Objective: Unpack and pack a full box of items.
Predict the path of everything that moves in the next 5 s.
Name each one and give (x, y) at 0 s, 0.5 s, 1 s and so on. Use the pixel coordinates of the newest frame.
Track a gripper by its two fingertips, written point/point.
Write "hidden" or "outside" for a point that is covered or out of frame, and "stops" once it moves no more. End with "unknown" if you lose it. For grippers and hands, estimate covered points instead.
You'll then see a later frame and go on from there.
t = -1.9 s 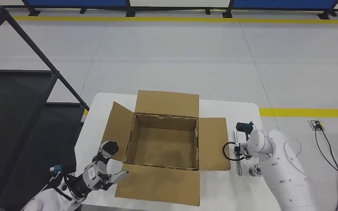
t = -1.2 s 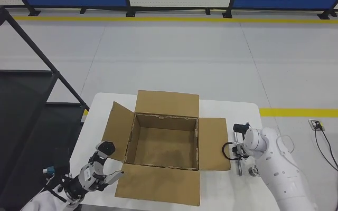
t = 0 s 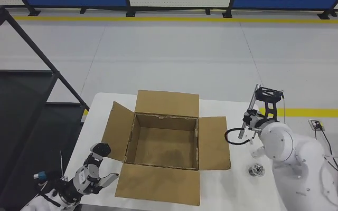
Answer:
metal rod with black band: (249, 112) (184, 117) (164, 136) (169, 145) stops
round metal flange: (257, 170) hidden (257, 170) (257, 170) (257, 170) (257, 170) hidden (257, 170) (256, 170) (257, 168) (256, 157)
robot's left gripper: (104, 142)/(117, 177) (75, 136)/(91, 163) (56, 136)/(70, 159) stops
robot's right gripper: (246, 114)/(247, 114) (183, 120)/(184, 119) (160, 137)/(161, 136) (171, 145)/(171, 145) (164, 148)/(175, 139) (158, 154)/(178, 137) (222, 143)/(259, 138) (253, 165)/(286, 174) (243, 166)/(273, 176) (253, 167)/(263, 171) (253, 159)/(263, 161)

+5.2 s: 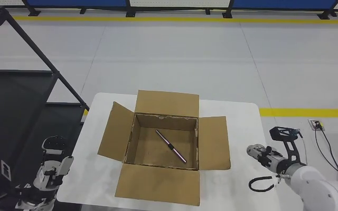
round metal flange: (256, 150) (208, 127) (176, 137) hidden hidden hidden hidden (178, 138) stops
small white-capped bottle: hidden hidden (261, 152) (261, 152) (261, 152) (261, 152) (261, 152) (261, 151) (261, 148) (251, 132) (199, 132)
robot's left gripper: (56, 136)/(70, 159) (56, 136)/(70, 159) (56, 136)/(70, 159) (56, 136)/(70, 159) (56, 136)/(70, 159) (56, 136)/(70, 159) (56, 136)/(70, 159) (56, 136)/(70, 159) (56, 136)/(70, 159) (56, 136)/(70, 159) (42, 141)/(55, 155)
robot's right gripper: (252, 150)/(263, 151) (202, 128)/(213, 125) (169, 138)/(178, 134) (171, 139)/(179, 136) (164, 141)/(186, 134) (174, 133)/(206, 124) (253, 137)/(291, 150) (251, 148)/(283, 161) (252, 147)/(270, 154) (258, 128)/(264, 130) (182, 127)/(188, 125)

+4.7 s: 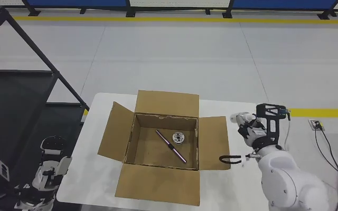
small white-capped bottle: (241, 118) (170, 142) hidden hidden (163, 142) stops
robot's left gripper: (55, 136)/(68, 159) (40, 142)/(54, 155) (40, 142)/(54, 155) (40, 142)/(54, 155) (64, 139)/(83, 147) (100, 140)/(117, 155) (120, 140)/(137, 158) (134, 141)/(150, 158) (139, 141)/(155, 157) (137, 141)/(156, 152) (136, 138)/(154, 150)
robot's right gripper: (239, 116)/(246, 117) (160, 140)/(166, 137) (154, 145)/(159, 142) (145, 151)/(166, 137) (146, 147)/(176, 130) (190, 136)/(221, 133) (212, 132)/(239, 140) (207, 132)/(223, 139) (181, 136)/(193, 138) (163, 139)/(183, 139) (162, 139)/(183, 139)

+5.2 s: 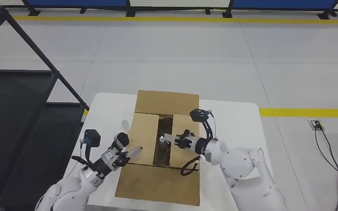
cardboard box: (164, 145) (164, 145) (164, 145) (164, 138) (164, 136) (164, 135) (163, 142) stops
robot's left gripper: (125, 134)/(142, 149) (103, 162)/(113, 179) (121, 183)/(126, 210) (127, 175)/(125, 209) (131, 161)/(131, 191) (136, 152)/(143, 176) (139, 148)/(149, 170) (143, 145)/(155, 167) (123, 132)/(138, 148) (76, 148)/(101, 156) (84, 149)/(110, 160)
robot's right gripper: (163, 136)/(185, 135) (168, 123)/(190, 125) (177, 113)/(198, 119) (193, 94)/(209, 110) (197, 92)/(207, 109) (193, 87)/(198, 105) (201, 88)/(201, 105) (187, 111)/(195, 129) (182, 121)/(190, 139) (180, 120)/(189, 138) (178, 120)/(188, 137)

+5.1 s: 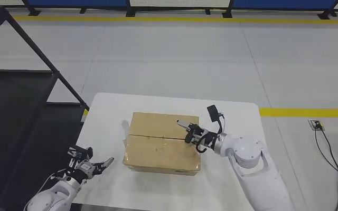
clear tape strip: (126, 133) (126, 133) (125, 132) (117, 134) (119, 135) (120, 136) (120, 135) (108, 130) (109, 125) (121, 133) (120, 128)
robot's left gripper: (89, 149)/(114, 160) (103, 137)/(126, 148) (106, 131)/(130, 141) (92, 129)/(119, 138) (81, 141)/(109, 153) (97, 139)/(123, 152) (108, 130)/(133, 142) (91, 126)/(119, 134) (90, 123)/(120, 130) (86, 124)/(119, 129) (84, 123)/(116, 124)
robot's right gripper: (178, 120)/(187, 137) (179, 121)/(188, 139) (179, 122)/(188, 139) (180, 122)/(189, 139) (180, 122)/(189, 139) (179, 121)/(187, 138) (182, 121)/(190, 139) (181, 121)/(190, 138) (182, 120)/(190, 138) (183, 122)/(190, 139) (184, 123)/(191, 140)

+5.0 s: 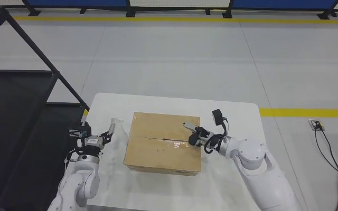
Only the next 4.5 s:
clear tape strip: (120, 128) (122, 128) (124, 129) (128, 126) (134, 125) (142, 128) stops
robot's left gripper: (84, 123)/(116, 124) (79, 122)/(114, 123) (87, 118)/(123, 123) (96, 116)/(133, 124) (108, 115)/(144, 126) (120, 115)/(155, 129) (116, 112)/(153, 125) (88, 118)/(119, 125) (109, 114)/(138, 128) (120, 113)/(146, 128)
robot's right gripper: (184, 123)/(191, 140) (181, 125)/(189, 141) (182, 127)/(190, 143) (183, 128)/(191, 145) (185, 130)/(191, 146) (189, 131)/(194, 147) (192, 131)/(196, 146) (193, 129)/(197, 145) (193, 128)/(197, 144) (197, 129)/(200, 146)

